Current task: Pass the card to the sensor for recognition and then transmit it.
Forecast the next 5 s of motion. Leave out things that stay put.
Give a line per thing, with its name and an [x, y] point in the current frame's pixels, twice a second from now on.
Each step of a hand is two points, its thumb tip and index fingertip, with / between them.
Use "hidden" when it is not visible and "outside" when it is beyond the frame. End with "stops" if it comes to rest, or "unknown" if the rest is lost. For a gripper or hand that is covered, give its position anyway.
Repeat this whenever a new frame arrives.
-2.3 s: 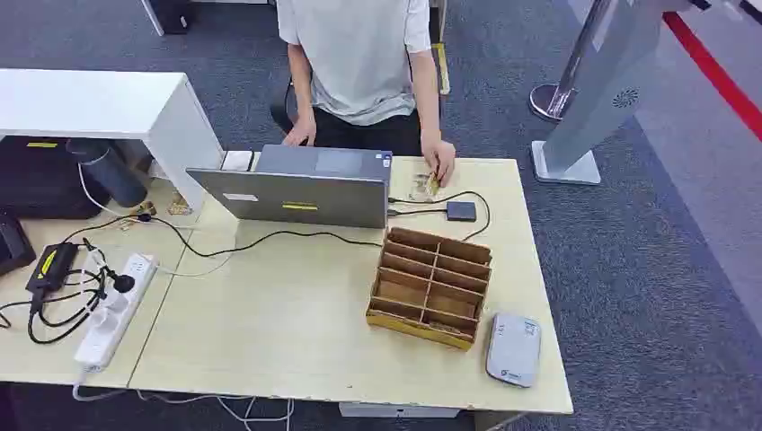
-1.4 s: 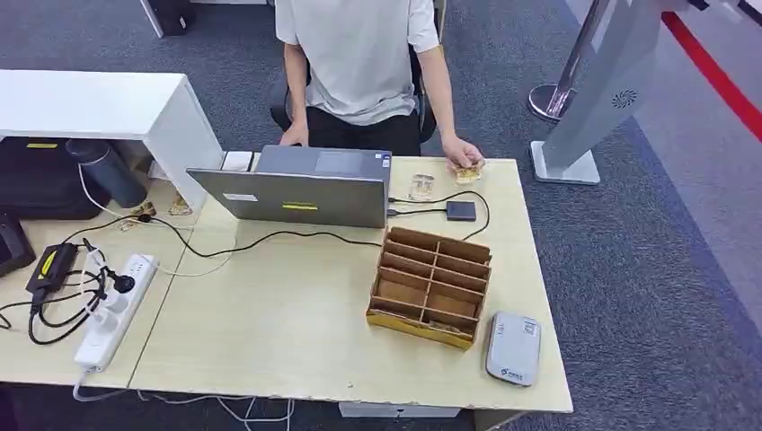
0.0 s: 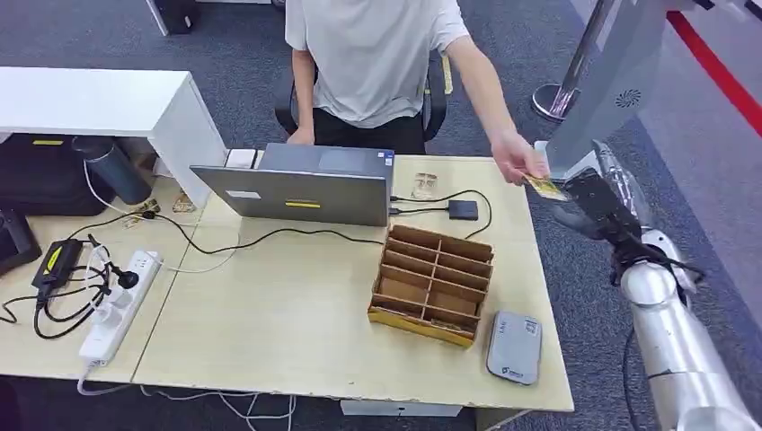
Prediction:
yellow printed card: [545, 187] [531, 191] [531, 192] [539, 187] [547, 200] [569, 243] [589, 298] [546, 335] [534, 329] [547, 307] [551, 242]
robot hand: [551, 208]/[594, 142] [539, 205]/[572, 127] [532, 200]/[559, 143] [542, 193]/[557, 167] [552, 207]/[563, 190] [575, 251]/[590, 235] [596, 305]/[614, 290] [551, 341]/[562, 325] [538, 335]/[546, 318] [551, 313]/[560, 297] [556, 249]/[567, 233]
human hand on the right: [533, 174]/[537, 182] [526, 181]/[523, 187] [523, 185]/[518, 190] [526, 186]/[521, 194] [435, 75]/[430, 78] outside outside [348, 2]/[341, 2] [366, 78]/[362, 84] [451, 140]/[448, 155] [527, 174]/[520, 191]

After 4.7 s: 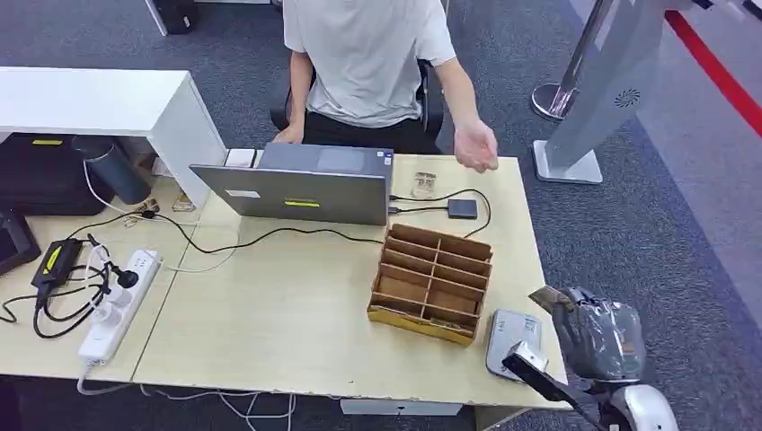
yellow printed card: [552, 300] [550, 204] [481, 155] [434, 135] [401, 133] [382, 135] [373, 139] [420, 170] [418, 182] stops
robot hand: [557, 306]/[567, 290] [556, 211]/[568, 194] [512, 204]/[519, 160] [501, 245]/[512, 185] [512, 317]/[535, 249] [501, 363]/[522, 289] [474, 391]/[485, 312] [437, 370]/[445, 296] [430, 366]/[436, 294] [431, 356]/[438, 287] [425, 354]/[431, 286]
human hand on the right: [494, 148]/[492, 167] [549, 192]/[539, 207] [492, 147]/[484, 159] [444, 129]/[437, 140] [401, 130]/[395, 141] [378, 131]/[371, 142] [368, 132]/[358, 143] [412, 169]/[426, 181] [406, 186]/[419, 193] stops

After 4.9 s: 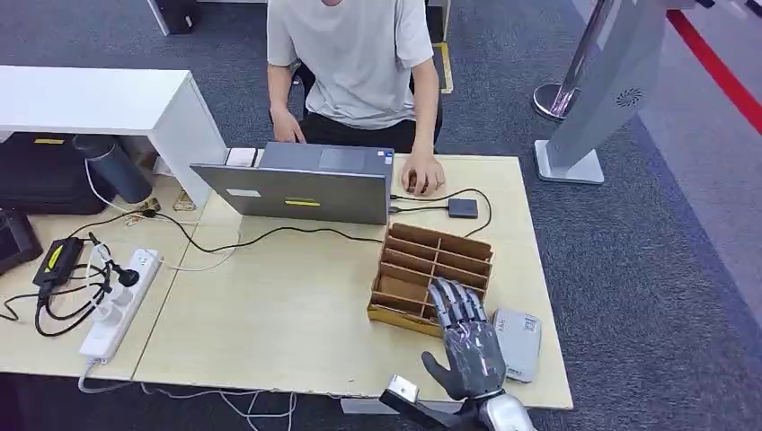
robot hand: [425, 354]/[431, 286] [424, 357]/[430, 288] [431, 351]/[442, 282] [432, 350]/[444, 280] [432, 352]/[444, 282] [435, 351]/[448, 282] [440, 353]/[454, 285] [445, 343]/[454, 302] [454, 332]/[456, 319] stops

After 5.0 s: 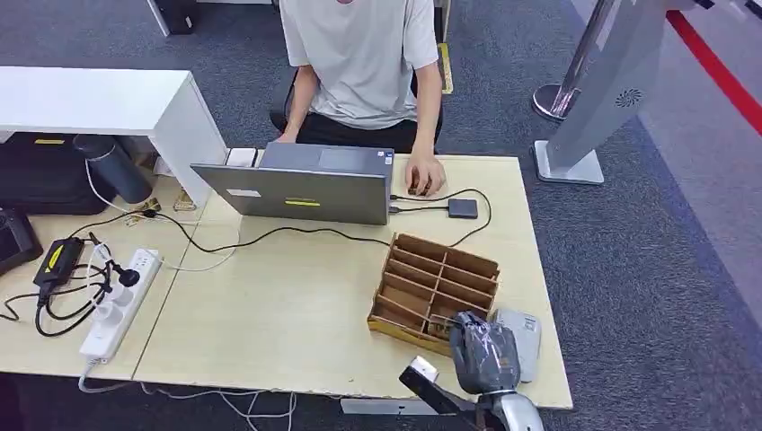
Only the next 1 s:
yellow printed card: [449, 327] [445, 289] [454, 227]
brown cardboard organizer: [432, 295] [422, 288] [418, 285]
robot hand: [454, 330]/[457, 318] [455, 291]/[461, 275] [466, 229]/[474, 211]
human hand on the right: [408, 186]/[419, 193] [409, 180]/[419, 189] [454, 176]/[451, 188]

